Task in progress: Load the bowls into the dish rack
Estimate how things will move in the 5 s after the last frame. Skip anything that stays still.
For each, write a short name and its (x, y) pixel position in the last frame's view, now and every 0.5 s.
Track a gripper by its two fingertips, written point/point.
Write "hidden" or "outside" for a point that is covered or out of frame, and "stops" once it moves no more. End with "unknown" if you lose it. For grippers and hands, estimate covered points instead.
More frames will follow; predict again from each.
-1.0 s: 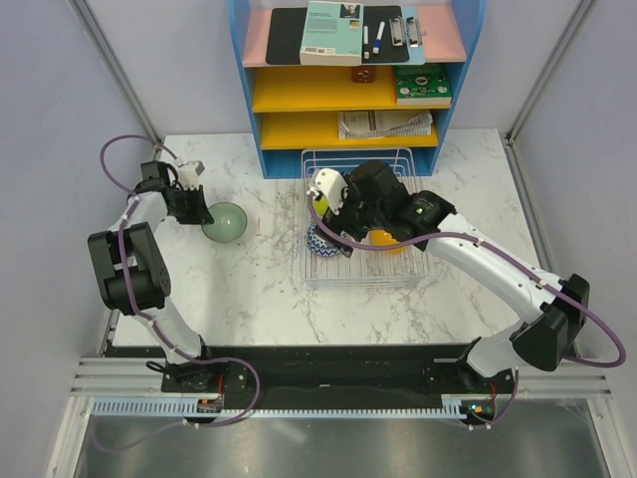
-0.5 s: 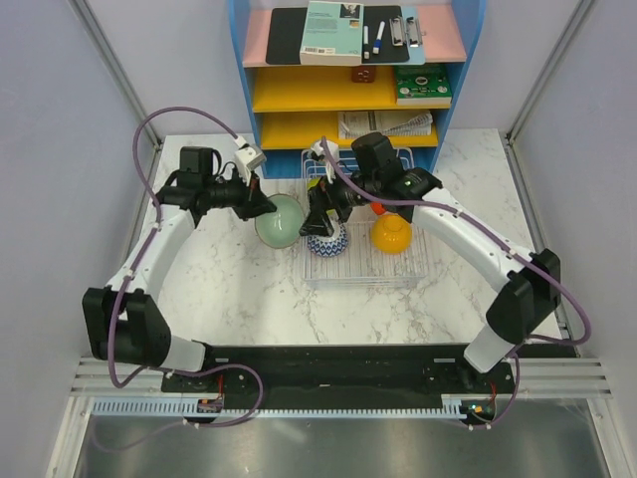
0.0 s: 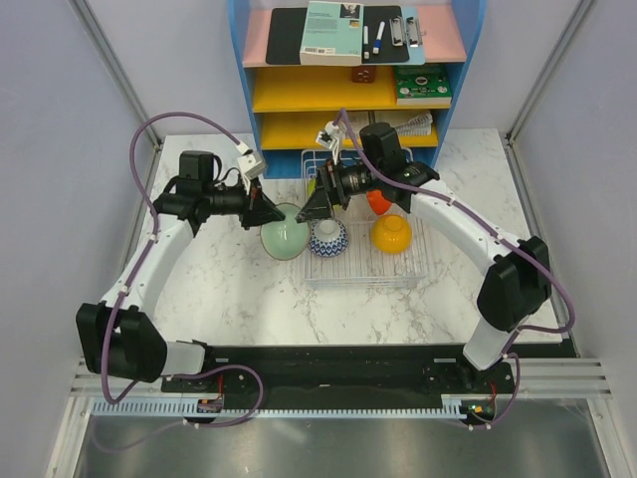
pale green bowl: (285, 232) (287, 231) (289, 230) (289, 227) (289, 229) (289, 236) (314, 225) (354, 214) hidden (370, 237) (368, 242)
robot's left gripper: (284, 215)/(284, 215) (286, 214)/(286, 214) (287, 210)/(287, 210) (288, 207)/(288, 207) (287, 205)/(288, 207) (284, 195)/(297, 220) (223, 172)/(243, 192) (190, 198)/(212, 207) stops
robot's right gripper: (298, 219)/(307, 208) (301, 219)/(306, 218) (304, 224)/(308, 225) (306, 220)/(308, 222) (305, 218)/(307, 221) (305, 228)/(308, 229) (320, 220)/(330, 215) (352, 217)/(370, 201) (373, 231)/(387, 208) (367, 251)/(373, 225) (354, 244)/(367, 220)

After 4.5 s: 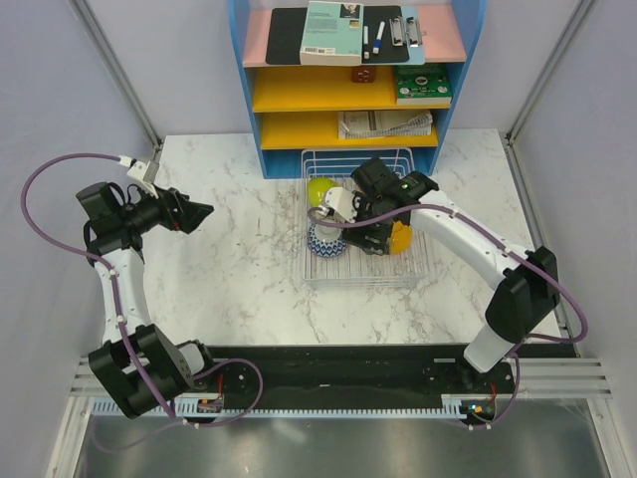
pale green bowl: (370, 237) (369, 241) (367, 246) (365, 251) (364, 257) (363, 263) (361, 268) stops
robot's right gripper: (368, 250)/(374, 224) (355, 245)/(367, 221) (354, 254)/(367, 229) (367, 263)/(379, 237) (363, 262)/(375, 237) (357, 268)/(372, 240) (351, 273)/(368, 244) (346, 225)/(368, 193) (415, 200)/(451, 171) (440, 216)/(480, 194) (441, 199)/(479, 184)

